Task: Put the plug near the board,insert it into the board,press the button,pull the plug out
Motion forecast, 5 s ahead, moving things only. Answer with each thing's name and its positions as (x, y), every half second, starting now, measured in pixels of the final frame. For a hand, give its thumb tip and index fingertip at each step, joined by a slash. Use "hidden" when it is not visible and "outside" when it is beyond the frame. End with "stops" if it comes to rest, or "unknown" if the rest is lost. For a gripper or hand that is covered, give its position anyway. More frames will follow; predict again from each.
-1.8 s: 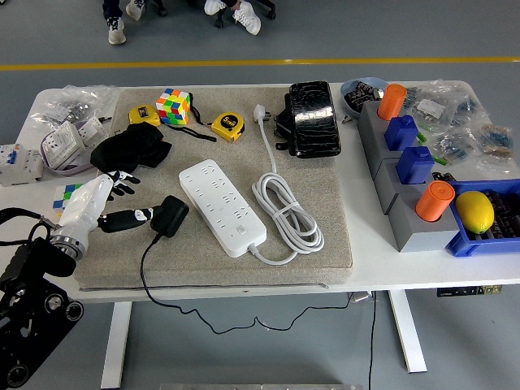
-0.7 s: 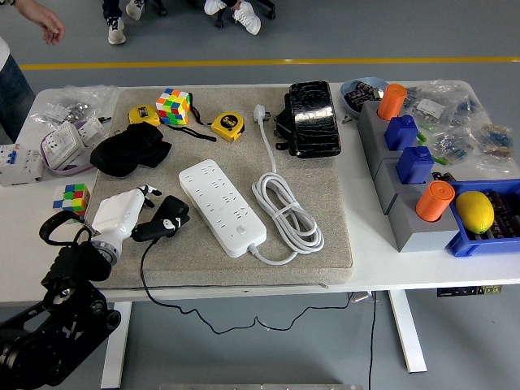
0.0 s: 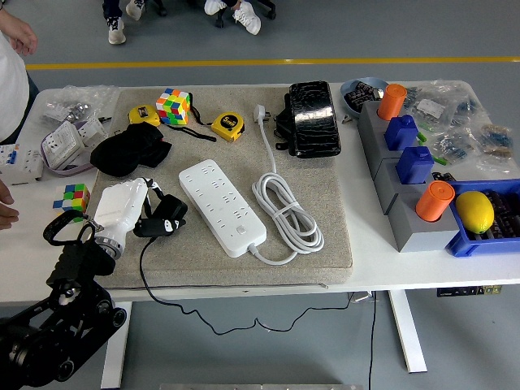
black power adapter plug: (168, 215) (174, 201) (185, 201) (194, 202) (193, 206) (191, 204) (191, 205) (192, 207) (194, 204) stops
white and black robot hand: (185, 223)/(164, 199) (184, 216)/(180, 187) (194, 216)/(191, 187) (202, 216)/(200, 189) (201, 220)/(198, 193) (199, 218)/(195, 191) (199, 219)/(195, 194) (198, 221)/(190, 197) (201, 217)/(190, 193) (204, 210)/(190, 189) (207, 207)/(191, 188)
human hand on the left: (13, 202)/(19, 213) (134, 117)/(150, 125) (155, 135)/(181, 148) (172, 149)/(205, 166) (172, 149)/(205, 166) (177, 147)/(205, 166) (185, 149)/(204, 165) (183, 148)/(207, 163) (188, 147)/(213, 162) (194, 148)/(219, 164) (195, 161)/(217, 181)
human hand on the right: (22, 47)/(31, 54) (45, 50)/(52, 57) (86, 75)/(109, 73) (117, 94)/(155, 86) stops

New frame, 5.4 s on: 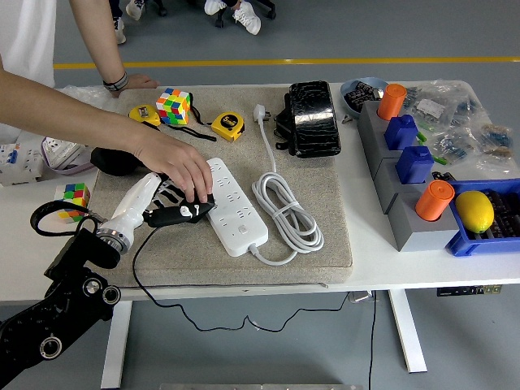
white and black robot hand: (213, 206)/(193, 188) (207, 207)/(190, 187) (204, 205)/(191, 182) (204, 207)/(196, 176) (195, 215)/(197, 188) (197, 220)/(202, 195) (206, 215)/(209, 191) (218, 210)/(220, 186) (226, 205)/(226, 180) (232, 213)/(233, 187) (240, 240)/(247, 207)
human hand on the left: (193, 180)/(211, 192) (193, 174)/(215, 189) (192, 154)/(219, 171) (193, 144)/(222, 158) (195, 144)/(224, 159) (196, 144)/(226, 160) stops

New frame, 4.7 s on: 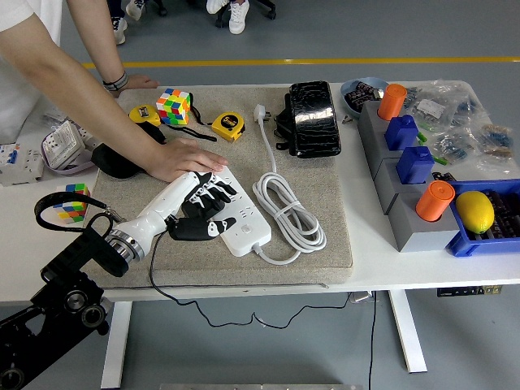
white and black robot hand: (236, 220)/(236, 193) (244, 254)/(254, 216) (241, 268)/(251, 226) (238, 270)/(250, 229) (239, 270)/(249, 228) (243, 227)/(246, 203) (238, 201)/(234, 190) (239, 200)/(233, 193) (251, 211)/(244, 204) (247, 255)/(254, 224) (244, 268)/(254, 227)

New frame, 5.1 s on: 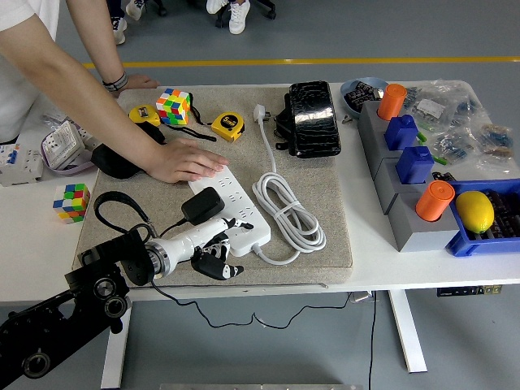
black power adapter plug: (202, 206) (202, 206) (202, 206) (202, 206) (202, 206) (202, 206) (202, 206) (202, 205) (204, 203) (200, 196) (175, 202)
white and black robot hand: (244, 269)/(253, 227) (238, 270)/(249, 229) (246, 241)/(252, 206) (234, 193)/(229, 169) (222, 207)/(206, 177) (218, 216)/(201, 181) (217, 218)/(204, 188) (217, 216)/(207, 188) (217, 213)/(208, 186) (213, 206)/(204, 179) (188, 211)/(178, 184)

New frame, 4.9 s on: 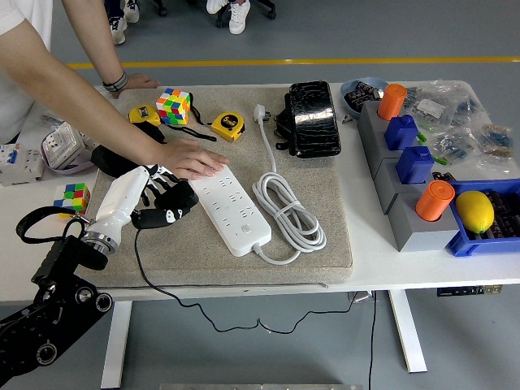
black power adapter plug: (176, 201) (169, 209) (166, 214) (167, 219) stops
white and black robot hand: (189, 210)/(180, 182) (181, 218)/(171, 190) (180, 222)/(168, 196) (177, 205)/(161, 174) (149, 164)/(131, 140) (126, 145)/(107, 125) (118, 141)/(100, 123) (126, 145)/(110, 128) (135, 164)/(119, 146) (136, 172)/(120, 154) (135, 167)/(120, 150)
human hand on the left: (197, 144)/(229, 162) (180, 184)/(236, 174) (69, 51)/(91, 67) outside outside outside outside outside outside outside outside
human hand on the right: (116, 96)/(155, 86) (116, 96)/(155, 86) (116, 95)/(155, 86) (151, 77)/(141, 86) outside outside outside outside outside outside outside

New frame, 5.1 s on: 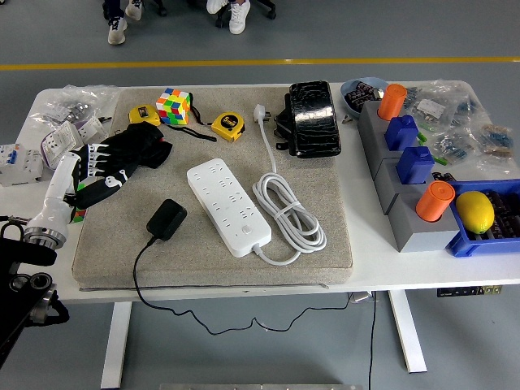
black power adapter plug: (167, 219) (167, 219) (167, 219) (167, 219) (167, 219) (167, 219) (167, 219) (167, 219) (167, 219) (161, 218) (139, 213)
white power strip: (229, 207) (229, 207) (229, 207) (229, 207) (229, 207) (229, 207) (229, 207) (229, 207) (229, 207) (226, 208) (214, 212)
white and black robot hand: (135, 166)/(120, 149) (131, 154)/(115, 137) (127, 154)/(110, 138) (133, 149)/(117, 133) (137, 146)/(121, 130) (143, 149)/(127, 131) (153, 156)/(136, 137) (148, 152)/(132, 134) (125, 136)/(110, 119) stops
human hand on the left: outside outside outside outside outside outside outside outside outside (145, 211)/(146, 238) (126, 203)/(123, 223)
human hand on the right: outside outside outside outside outside outside outside outside (90, 46)/(129, 42) (184, 191)/(236, 182) (174, 193)/(226, 188)

